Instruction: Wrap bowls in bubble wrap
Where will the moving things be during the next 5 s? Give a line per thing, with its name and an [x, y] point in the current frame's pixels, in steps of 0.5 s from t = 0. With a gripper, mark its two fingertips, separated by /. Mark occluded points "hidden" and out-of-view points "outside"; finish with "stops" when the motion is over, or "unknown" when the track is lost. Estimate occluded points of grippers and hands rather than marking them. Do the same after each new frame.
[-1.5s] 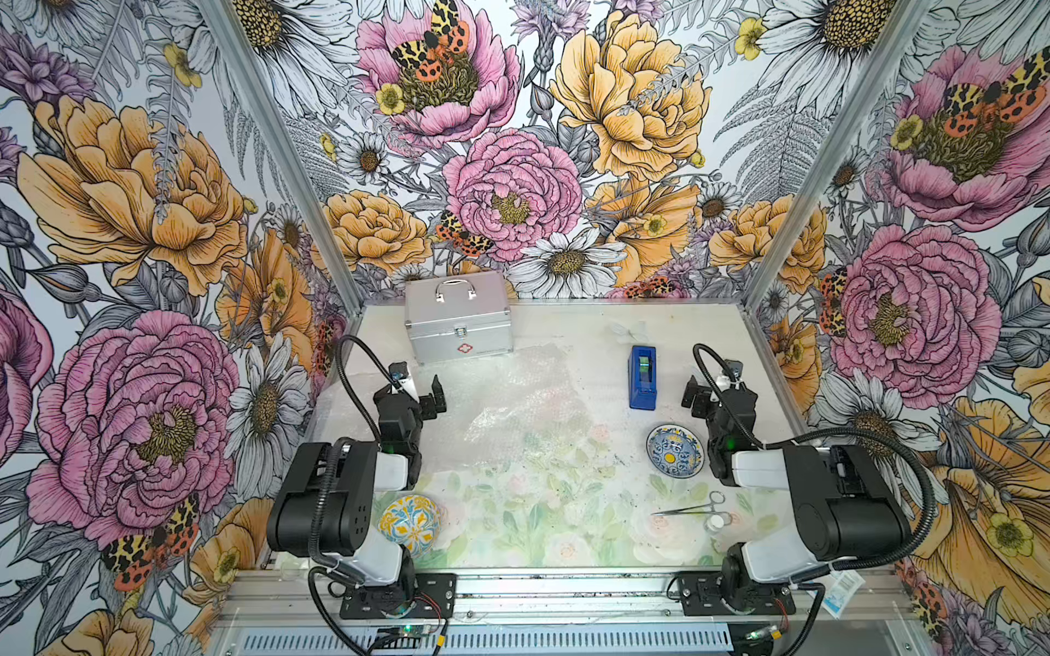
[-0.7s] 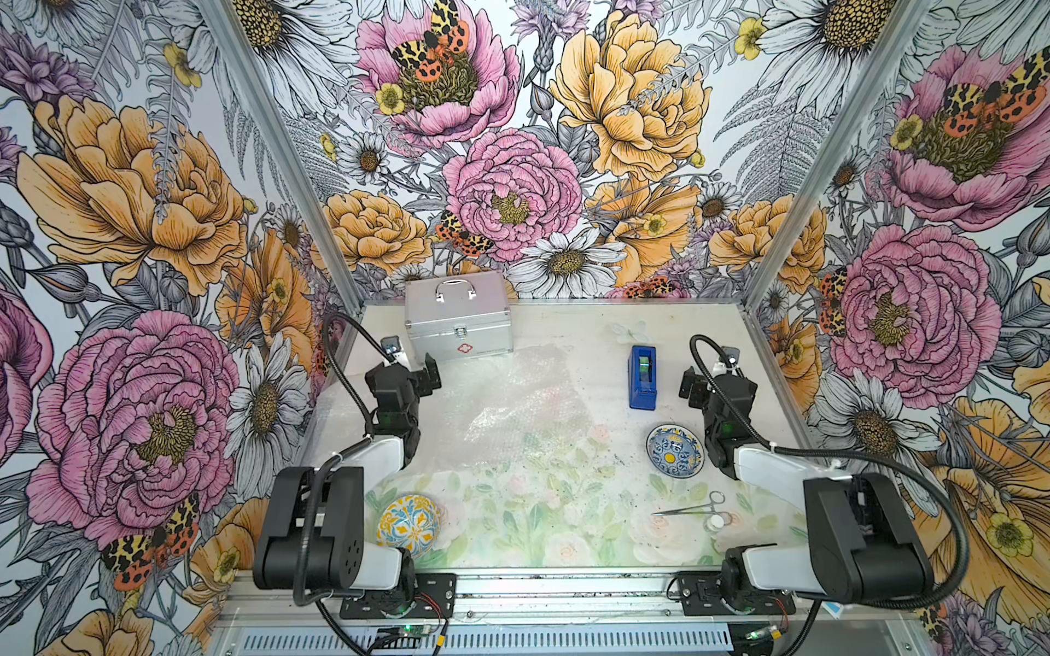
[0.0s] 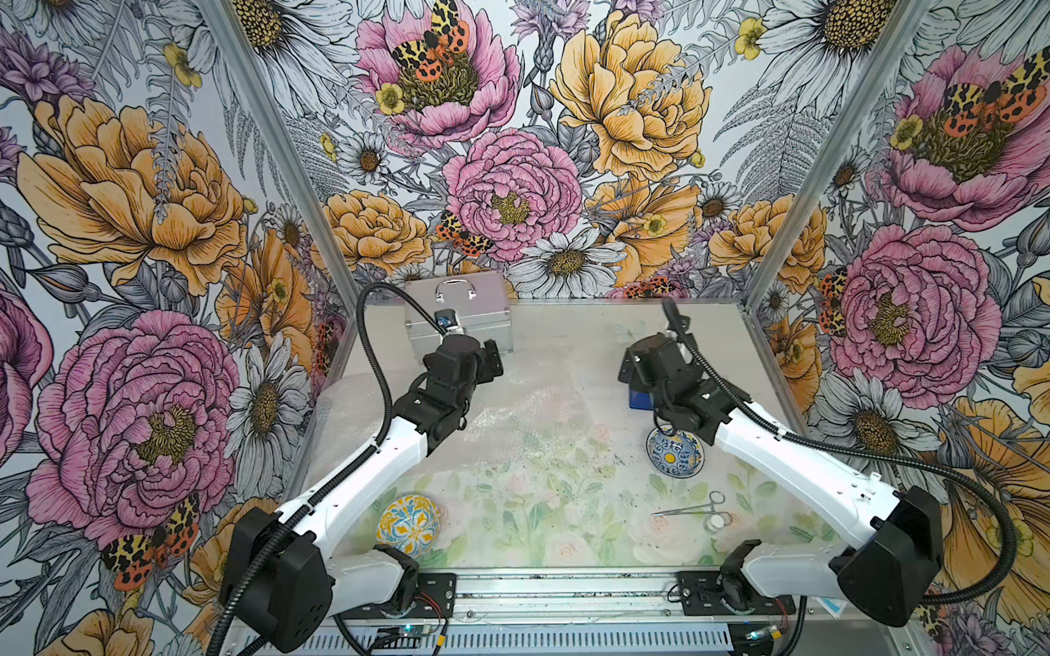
blue patterned bowl: [674, 449] [674, 449] [674, 449] [674, 449] hidden hidden [674, 449] [647, 425] [571, 439] [556, 429] [553, 427]
clear bubble wrap sheet: [497, 412] [497, 412] [497, 412] [512, 417] [535, 444] [541, 447] stops
left gripper: [474, 344]/[495, 341] [460, 378]/[480, 373] [446, 412]/[464, 405] [456, 394]/[472, 385] [472, 412]/[489, 403] [464, 413]/[480, 404] [456, 415]/[472, 405] [462, 401]/[478, 391] [475, 396]/[490, 386] [472, 402]/[487, 393] [470, 408]/[485, 398]
right gripper: [620, 376]/[630, 349] [595, 397]/[600, 372] [569, 418]/[569, 395] [592, 423]/[594, 397] [609, 481]/[609, 453] [645, 467]/[648, 443] [685, 448]/[691, 430] [668, 429]/[673, 410] [586, 438]/[587, 418] [573, 429]/[573, 410] [571, 429]/[571, 409]

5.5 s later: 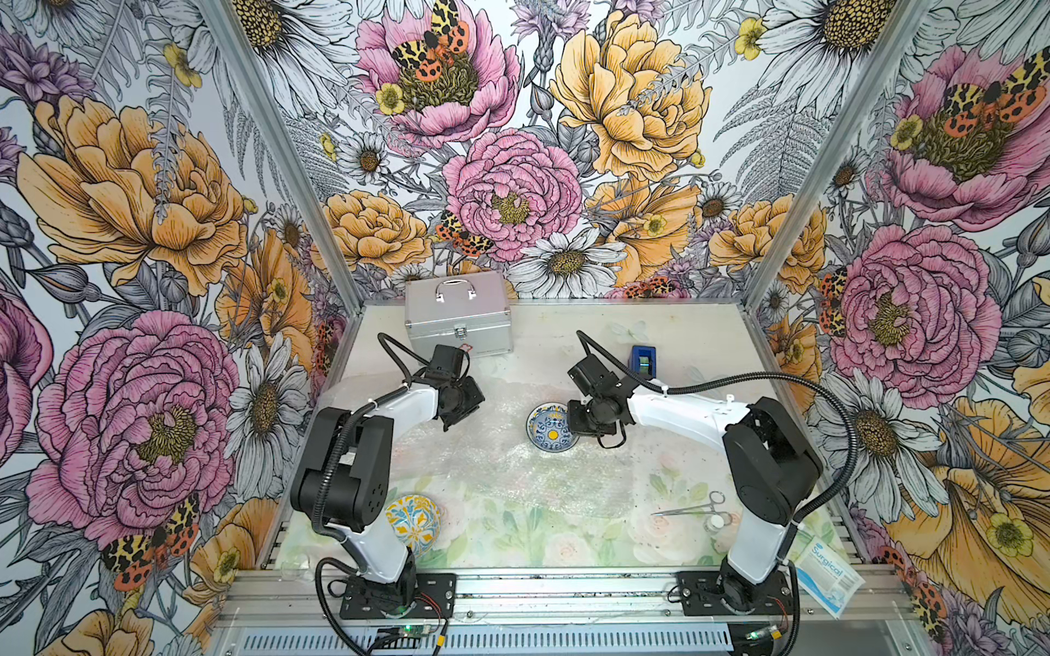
clear bubble wrap sheet: [546, 449] [561, 449] [584, 451] [587, 454] [584, 456] [584, 456] [584, 456] [574, 456] stops
left gripper: [469, 410]/[484, 400] [527, 408]/[525, 387] [563, 431]/[568, 418] [570, 434]/[574, 422] [564, 427]/[568, 413] [551, 431]/[546, 413] [546, 430]/[538, 412] [528, 418]/[514, 400] [512, 423]/[494, 405] stops
right gripper: [569, 428]/[569, 408] [566, 412]/[573, 389] [564, 379]/[576, 358] [584, 401]/[588, 377] [583, 415]/[588, 389] [580, 426]/[583, 402] [579, 423]/[582, 397] [566, 399]/[576, 376] [569, 430]/[573, 405] [569, 436]/[570, 412] [569, 443]/[568, 420]

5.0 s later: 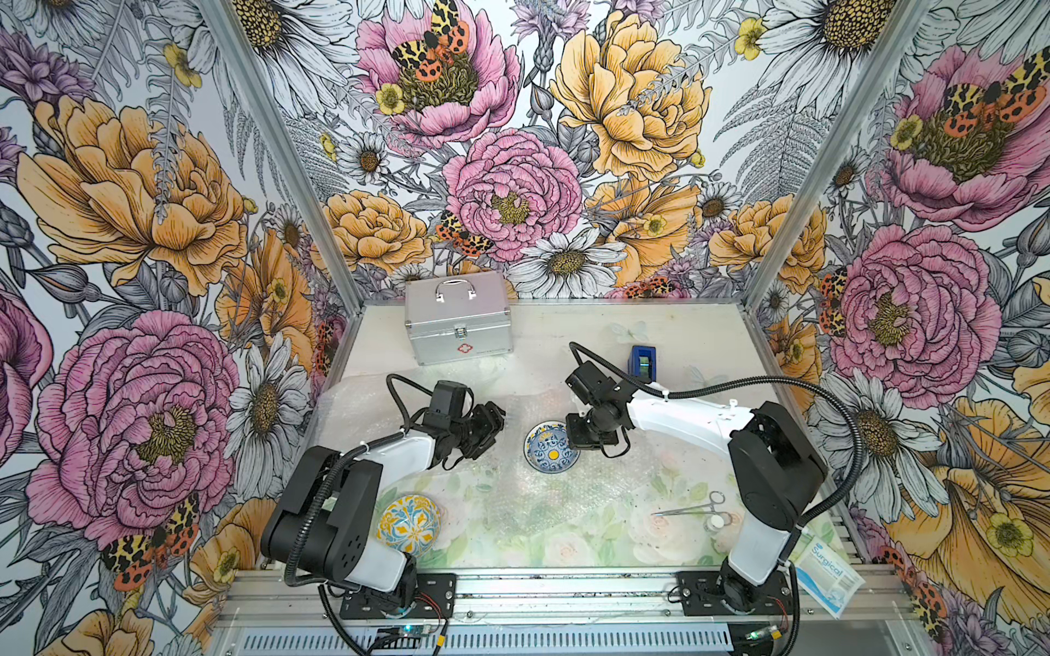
blue patterned bowl: [551, 446] [555, 447] [556, 448] [556, 448] [556, 446] [556, 446] [556, 446] [561, 438] [571, 435] stops
left gripper: [504, 425]/[495, 403] [534, 429]/[519, 410] [540, 430]/[523, 412] [540, 421]/[523, 402] [546, 435]/[535, 413] [550, 440]/[540, 418] [548, 441]/[540, 420] [543, 443]/[540, 420] [559, 436]/[559, 415] [562, 429]/[554, 411] [568, 437]/[559, 416]
right gripper: [569, 443]/[568, 420] [556, 421]/[561, 398] [554, 426]/[555, 401] [569, 446]/[569, 420] [576, 451]/[574, 425] [607, 431]/[612, 405] [645, 456]/[648, 430] [623, 444]/[627, 420] [563, 412]/[569, 387] stops

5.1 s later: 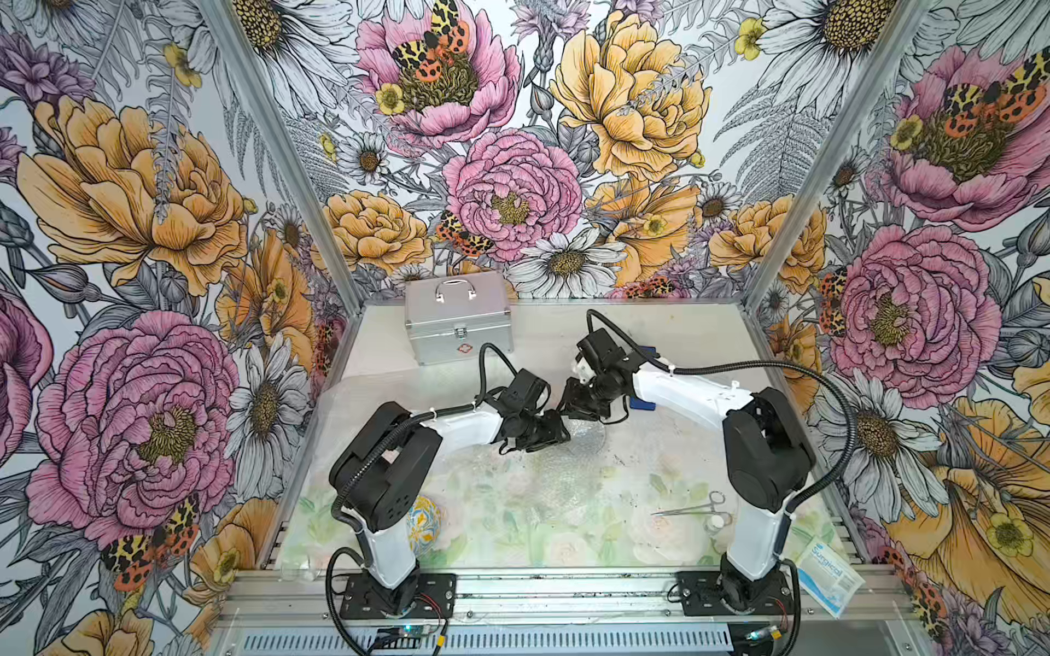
left gripper: [569, 438]/[559, 417] [571, 430]/[561, 410] [566, 431]/[559, 409] [561, 441]/[564, 416] [567, 449]/[578, 421] [565, 449]/[576, 420] [564, 449]/[576, 421] [558, 424]/[559, 400] [557, 417]/[556, 394] [558, 413]/[549, 391] [561, 408]/[555, 386]
right gripper: [558, 410]/[568, 387] [581, 435]/[582, 407] [588, 414]/[594, 390] [608, 369]/[623, 349] [610, 363]/[625, 345] [623, 372]/[633, 349] [633, 371]/[639, 349] [590, 411]/[594, 389] [569, 427]/[570, 404] stops

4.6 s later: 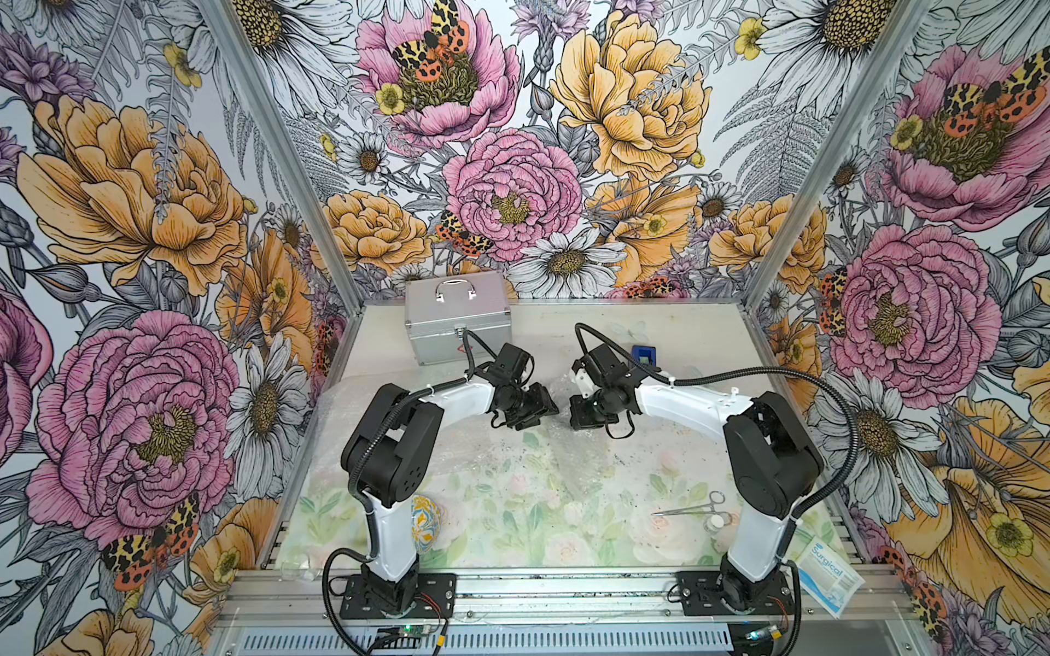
left gripper: [558, 412]/[546, 390] [562, 406]/[558, 384] [567, 403]/[568, 380] [569, 403]/[565, 380] [571, 400]/[563, 379] [572, 402]/[561, 382] [569, 411]/[562, 389] stops
right gripper: [571, 425]/[571, 402] [574, 423]/[571, 400] [576, 422]/[571, 399] [576, 422]/[573, 399] [576, 421]/[576, 396] [576, 421]/[577, 396] [576, 424]/[576, 398] [577, 427]/[577, 400] [586, 428]/[586, 402] [587, 446]/[587, 419] [587, 468]/[587, 440]

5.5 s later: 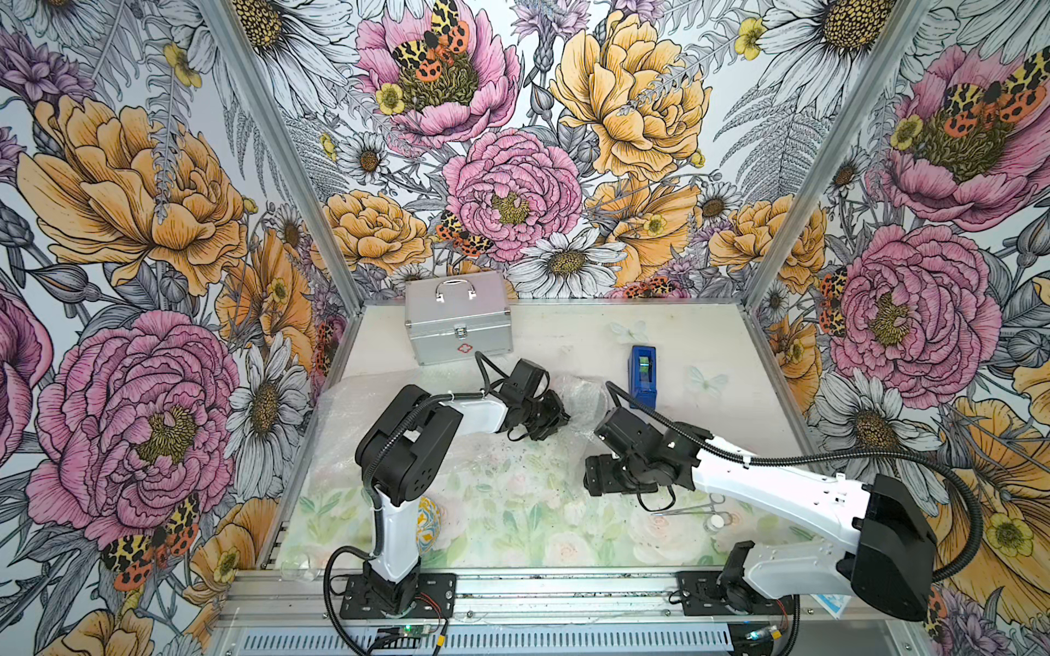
clear bubble wrap sheet: [584, 423] [583, 418] [581, 416] [578, 414] [575, 410] [576, 407] [574, 407] stops
left gripper: [568, 421]/[559, 399] [571, 414]/[559, 395] [569, 413]/[557, 395] [564, 416]/[554, 399] [562, 419]/[555, 401] [567, 424]/[560, 402] [563, 430]/[555, 407] [568, 424]/[558, 402] [579, 417]/[571, 395] [564, 400]/[558, 379] [558, 395]/[550, 374]
right gripper: [587, 490]/[587, 461] [599, 475]/[614, 451] [594, 468]/[613, 446] [593, 453]/[614, 434] [585, 429]/[606, 408] [572, 408]/[585, 386] [573, 404]/[583, 382] [573, 396]/[584, 373] [571, 392]/[582, 369] [569, 384]/[587, 361] [571, 399]/[582, 374]

